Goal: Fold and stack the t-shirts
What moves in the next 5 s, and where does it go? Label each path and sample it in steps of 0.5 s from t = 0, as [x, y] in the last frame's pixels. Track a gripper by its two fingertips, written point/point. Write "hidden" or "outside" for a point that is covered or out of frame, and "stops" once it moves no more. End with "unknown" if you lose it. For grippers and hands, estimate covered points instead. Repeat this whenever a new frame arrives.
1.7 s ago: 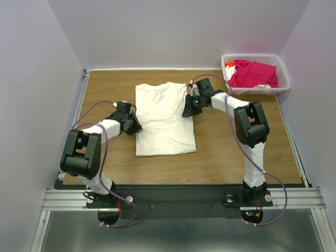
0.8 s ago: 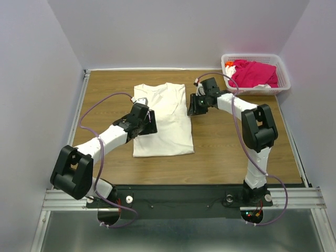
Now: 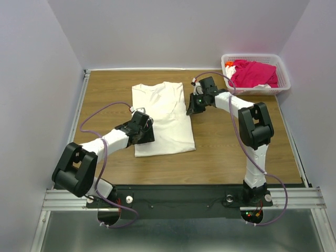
robot's left gripper: [141, 140]/[153, 139] [140, 143]/[151, 141] [139, 143]/[150, 141] [128, 131]/[142, 126] [130, 120]/[139, 117] [135, 118]/[136, 118] [134, 113]/[134, 113] [128, 114]/[133, 112] [142, 143]/[142, 143] [141, 143]/[141, 143] [137, 144]/[138, 144]
robot's right gripper: [186, 114]/[186, 114] [186, 112]/[186, 112] [185, 113]/[185, 113] [186, 106]/[191, 105] [188, 121]/[193, 121] [185, 130]/[190, 130] [186, 136]/[190, 135] [171, 137]/[175, 136] [160, 150]/[160, 150] [178, 152]/[178, 152] [189, 145]/[189, 145]

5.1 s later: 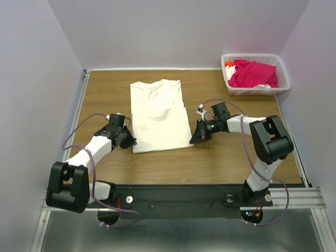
white t-shirt: [160, 117] [160, 117] [160, 117] [160, 117] [160, 117] [160, 117] [163, 118] [167, 124] [168, 124] [168, 122] [167, 120]
robot's left gripper: [136, 143]/[136, 143] [135, 150]/[135, 150] [127, 150]/[134, 147] [130, 151]/[138, 147] [134, 151]/[138, 150] [138, 150]/[138, 150] [139, 148]/[139, 148] [145, 161]/[145, 161] [143, 141]/[144, 141] [139, 124]/[139, 123] [137, 112]/[138, 112]
robot's right gripper: [189, 143]/[189, 143] [190, 139]/[190, 139] [190, 137]/[195, 137] [190, 140]/[199, 141] [186, 142]/[195, 142] [187, 142]/[194, 142] [191, 142]/[191, 142] [202, 154]/[202, 154] [201, 127]/[201, 127] [197, 116]/[197, 116] [193, 102]/[193, 102]

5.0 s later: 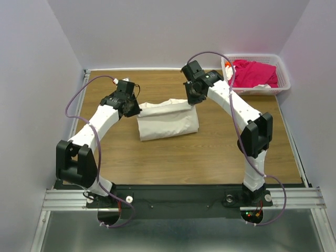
robot's left gripper: [137, 112]/[138, 112] [138, 111]/[138, 111] [128, 107]/[141, 103] [141, 115]/[151, 113] [130, 103]/[140, 100] [143, 96]/[149, 94] [140, 103]/[146, 99] [150, 115]/[154, 113] [149, 129]/[150, 129] [147, 130]/[148, 130] [135, 131]/[145, 125]
robot's right gripper: [194, 103]/[194, 103] [190, 104]/[190, 103] [187, 102]/[195, 102] [180, 107]/[186, 106] [179, 96]/[185, 96] [172, 95]/[176, 95] [178, 98]/[181, 98] [162, 109]/[163, 109] [164, 132]/[164, 132] [187, 130]/[187, 130] [193, 120]/[196, 121]

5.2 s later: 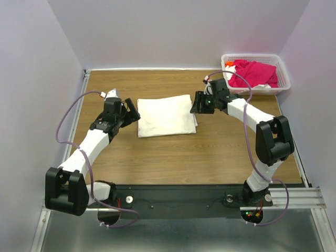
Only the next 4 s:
white t-shirt: [166, 116] [166, 116] [175, 118] [239, 117] [257, 117] [262, 118] stops
robot's left gripper: [125, 121]/[138, 115] [107, 121]/[123, 114] [103, 118]/[119, 112] [102, 118]/[119, 113] [100, 119]/[117, 113] [100, 119]/[117, 113] [103, 118]/[120, 112] [79, 123]/[97, 112] [75, 135]/[91, 123]
robot's right gripper: [190, 112]/[197, 113] [186, 117]/[195, 118] [201, 120]/[201, 120] [263, 121]/[263, 121] [283, 116]/[283, 116] [285, 113]/[298, 110] [306, 90]/[328, 103] [296, 109]/[318, 123] [284, 120]/[307, 129]

